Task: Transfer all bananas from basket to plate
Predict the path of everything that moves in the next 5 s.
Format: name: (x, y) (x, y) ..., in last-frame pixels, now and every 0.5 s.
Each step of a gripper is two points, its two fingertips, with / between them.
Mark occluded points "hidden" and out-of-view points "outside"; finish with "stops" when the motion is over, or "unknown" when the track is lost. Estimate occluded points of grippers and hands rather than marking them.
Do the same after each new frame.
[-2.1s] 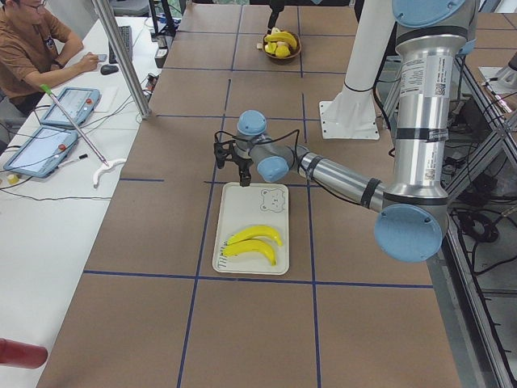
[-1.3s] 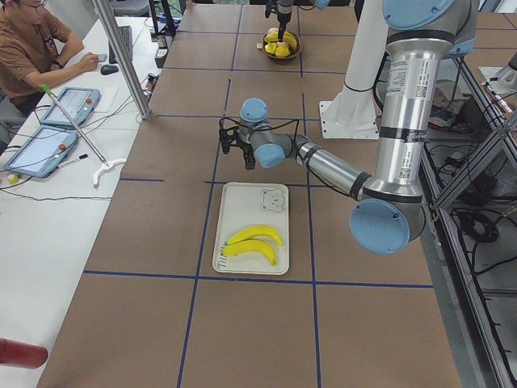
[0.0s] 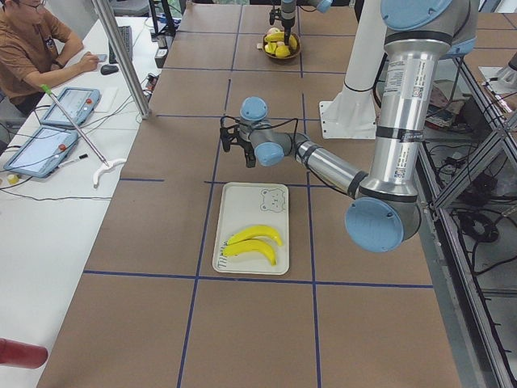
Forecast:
dark yellow banana: (281, 36) (281, 34) (278, 33) (269, 34) (260, 35) (264, 47) (271, 62) (276, 74) (277, 74) (274, 81) (269, 94)
robot's left gripper: (248, 166)/(244, 146) (250, 166)/(246, 146) (251, 164)/(247, 145) (250, 160)/(247, 141) (246, 137)/(244, 117) (256, 108)/(254, 88) (263, 90)/(261, 68) (269, 83)/(267, 62) (271, 82)/(269, 66) (270, 79)/(269, 71) (268, 85)/(266, 78)
robot's right gripper: (287, 46)/(289, 35) (289, 44)/(289, 39) (287, 34)/(288, 29) (280, 24)/(279, 21) (269, 35)/(267, 33) (275, 57)/(273, 55) (282, 75)/(280, 74) (286, 80)/(283, 79) (287, 80)/(285, 79) (287, 79)/(284, 78) (289, 74)/(284, 73)

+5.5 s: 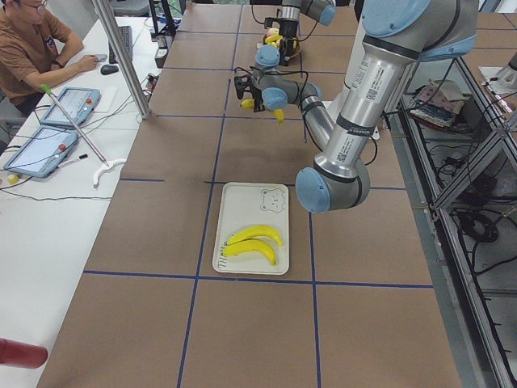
dark yellow banana: (263, 107) (262, 151) (260, 181) (257, 202) (254, 221) stops
robot's left gripper: (256, 112)/(255, 106) (254, 159)/(253, 154) (250, 193)/(249, 188) (246, 214)/(245, 209) (244, 220)/(242, 209) (237, 209)/(234, 193) (235, 177)/(232, 160) (240, 158)/(235, 141) (243, 154)/(238, 137) stops
robot's right gripper: (285, 67)/(281, 66) (277, 64)/(274, 62) (274, 63)/(271, 60) (273, 63)/(271, 60) (272, 62)/(270, 59) (268, 57)/(267, 52) (274, 40)/(275, 34) (277, 30)/(278, 25) (281, 30)/(284, 25) (285, 34)/(287, 28) (289, 37)/(290, 31)

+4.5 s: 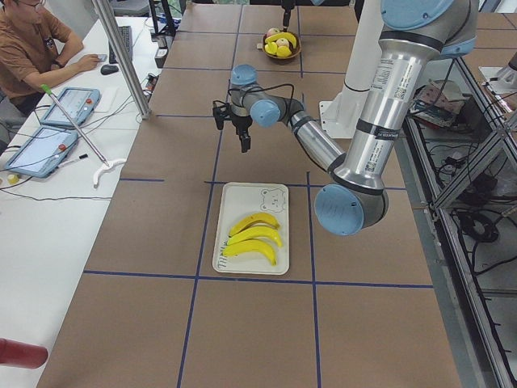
bright yellow banana: (282, 38) (282, 38) (282, 38) (281, 37) (280, 37) (278, 35) (272, 28) (256, 30) (252, 43) (254, 61) (256, 76)
robot's left gripper: (244, 152)/(239, 135) (244, 152)/(239, 135) (244, 152)/(239, 135) (244, 151)/(239, 135) (244, 152)/(239, 135) (244, 152)/(239, 135) (244, 152)/(239, 135) (244, 149)/(239, 133) (242, 133)/(239, 115) (240, 112)/(237, 92) (246, 98)/(243, 77)
robot's right gripper: (285, 33)/(287, 28) (288, 37)/(290, 31) (291, 38)/(292, 33) (291, 40)/(292, 34) (290, 41)/(291, 38) (289, 38)/(289, 36) (282, 31)/(283, 29) (266, 31)/(266, 30) (259, 51)/(258, 50) (263, 69)/(262, 67) (268, 78)/(267, 76)

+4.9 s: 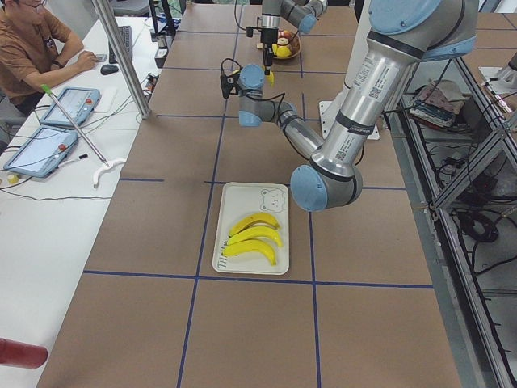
bright yellow banana: (255, 75) (257, 79) (257, 80) (258, 80) (257, 83) (254, 122) (252, 160) (252, 190) (254, 203) stops
robot's left gripper: (245, 101)/(242, 80) (248, 87)/(245, 67) (252, 85)/(249, 66) (252, 82)/(251, 75) (250, 85)/(249, 78) (239, 116)/(238, 110) (241, 165)/(240, 159) (248, 194)/(247, 188) (250, 201)/(248, 190) (243, 198)/(241, 180) (219, 213)/(223, 193)
robot's right gripper: (267, 76)/(266, 75) (269, 82)/(268, 80) (270, 82)/(268, 80) (270, 82)/(268, 80) (271, 77)/(268, 74) (262, 63)/(261, 61) (253, 56)/(253, 53) (249, 55)/(251, 51) (247, 52)/(248, 47) (241, 39)/(239, 30) (235, 14)/(231, 5)

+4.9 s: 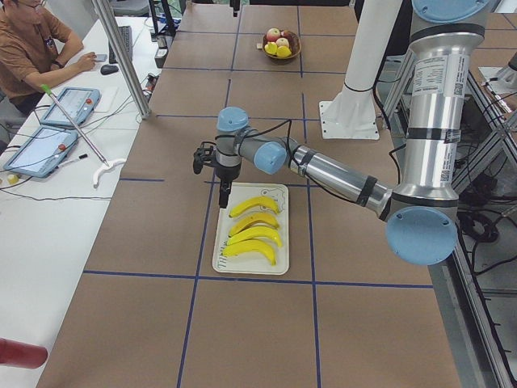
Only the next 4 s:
robot's left gripper: (224, 208)/(227, 188) (208, 256)/(215, 231) (218, 290)/(224, 262) (217, 282)/(222, 254) stops
robot's right gripper: (236, 18)/(232, 9) outside outside outside outside outside stops

